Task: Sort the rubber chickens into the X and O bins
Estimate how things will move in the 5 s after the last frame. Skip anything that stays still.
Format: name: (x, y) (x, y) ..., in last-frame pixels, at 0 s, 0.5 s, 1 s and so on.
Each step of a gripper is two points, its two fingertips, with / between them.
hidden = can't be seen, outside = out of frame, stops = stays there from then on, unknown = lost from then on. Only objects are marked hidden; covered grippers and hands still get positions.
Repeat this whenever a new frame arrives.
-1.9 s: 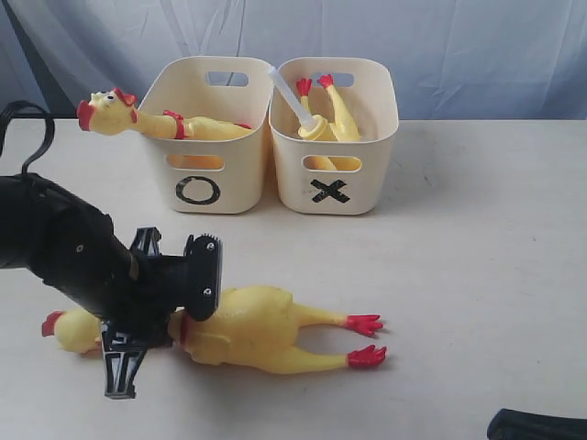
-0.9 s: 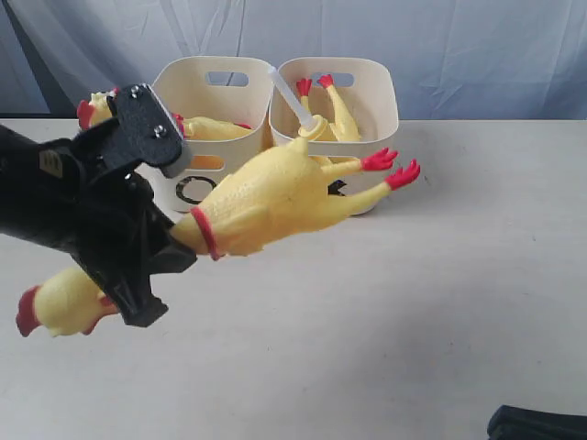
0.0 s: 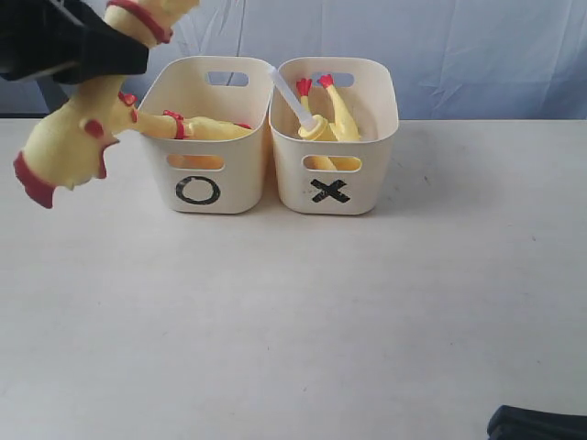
large yellow rubber chicken: (105, 81) (128, 73) (191, 62) (179, 54) (168, 45) (156, 37) (169, 43) (185, 48) (202, 50) (220, 53) (222, 75)
robot's left gripper: (130, 52)/(150, 57) (159, 47)/(173, 41) (203, 69)/(213, 56) (171, 93)/(183, 79) (174, 78)/(184, 63) (162, 47)/(174, 31) (172, 65)/(185, 50) (203, 66)/(216, 49) (212, 56)/(227, 39) (227, 74)/(241, 57) (227, 94)/(240, 77)

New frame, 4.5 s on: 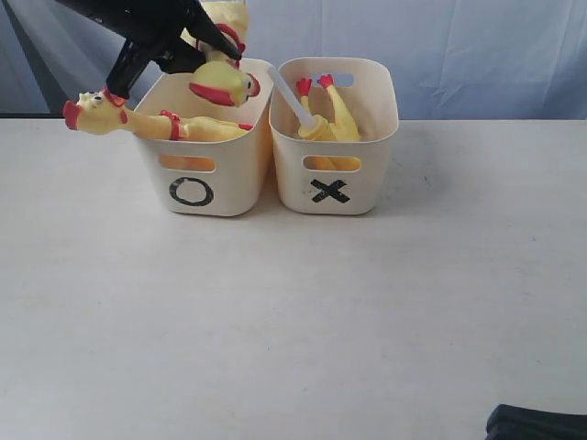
large yellow rubber chicken: (220, 53) (222, 75) (223, 92) (227, 103) (236, 115) stops
robot's left gripper: (227, 74)/(241, 57) (227, 94)/(240, 77) (227, 105)/(241, 90) (229, 121)/(242, 107) (226, 127)/(251, 96) (211, 106)/(239, 76) (129, 95)/(133, 94) outside outside outside outside
robot's right gripper: (484, 424)/(484, 424) (485, 419)/(485, 419) (485, 416)/(485, 416) (484, 414)/(484, 414) (483, 414)/(483, 414) (483, 415)/(483, 415) (483, 415)/(483, 415) (482, 417)/(482, 417) (482, 417)/(482, 417) (482, 416)/(482, 416) (548, 337)/(548, 337)

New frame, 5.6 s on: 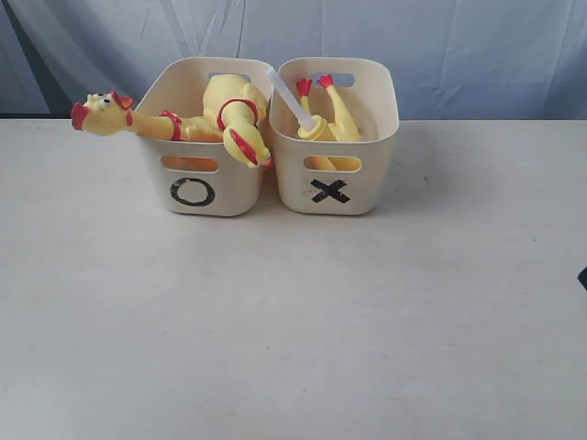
robot's right gripper: outside (571, 300)/(571, 300) outside outside outside outside outside outside outside outside outside

